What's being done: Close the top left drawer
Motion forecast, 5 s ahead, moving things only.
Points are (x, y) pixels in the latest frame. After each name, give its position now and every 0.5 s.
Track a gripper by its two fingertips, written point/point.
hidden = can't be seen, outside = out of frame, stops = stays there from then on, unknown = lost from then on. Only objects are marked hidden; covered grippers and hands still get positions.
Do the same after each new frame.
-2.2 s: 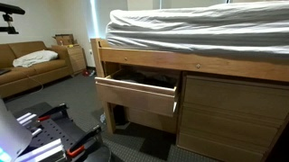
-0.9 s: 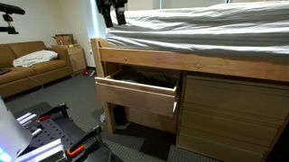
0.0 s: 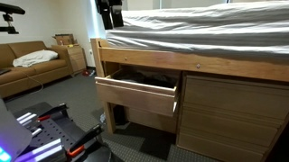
gripper: (120, 27)/(110, 30) (108, 76)/(100, 72) (121, 95)/(113, 92) (132, 92)/(128, 91) (133, 94)/(131, 92) (133, 100)/(136, 96) (132, 106)/(137, 101) (124, 115)/(133, 109) (121, 122)/(133, 115) (122, 122)/(134, 115) (105, 113)/(116, 106)

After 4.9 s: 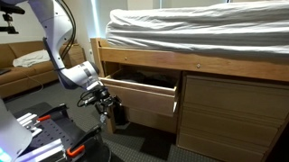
gripper: (111, 118)/(122, 111) (103, 110)/(113, 103) (105, 110)/(115, 102) (112, 108)/(123, 99) (112, 109)/(123, 100) (110, 105)/(117, 95) (114, 106)/(121, 96) (116, 106)/(122, 96) (120, 89)/(123, 79) (122, 76)/(125, 65) (118, 84)/(123, 74)

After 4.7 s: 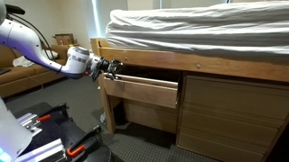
gripper: (121, 78)/(124, 68) (115, 88)/(121, 78) (114, 88)/(120, 79) (104, 106)/(110, 97) (104, 109)/(110, 100) (104, 98)/(109, 87) (104, 99)/(111, 88) (112, 91)/(119, 79) (112, 90)/(119, 79) (106, 83)/(112, 74) (105, 83)/(111, 74)

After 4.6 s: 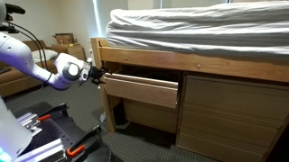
gripper: (105, 83)/(111, 74) (103, 84)/(109, 75) (110, 79)/(115, 71) (113, 68)/(118, 60) (106, 71)/(112, 64) (97, 76)/(103, 70) (92, 83)/(99, 77) (91, 87)/(99, 82) (100, 91)/(107, 86) (111, 81)/(117, 77) (104, 71)/(111, 70)

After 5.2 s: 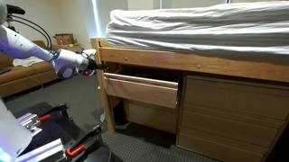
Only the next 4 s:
wooden drawer: (141, 87) (141, 87) (141, 87) (141, 87) (141, 87) (143, 86) (147, 83) (149, 81) (150, 81)
gripper: (103, 69)/(109, 69) (94, 72)/(101, 73) (89, 75)/(97, 76) (89, 75)/(97, 76) (95, 78)/(102, 78) (109, 77)/(114, 80) (106, 71)/(111, 77) (106, 77)/(111, 82) (109, 89)/(114, 91)

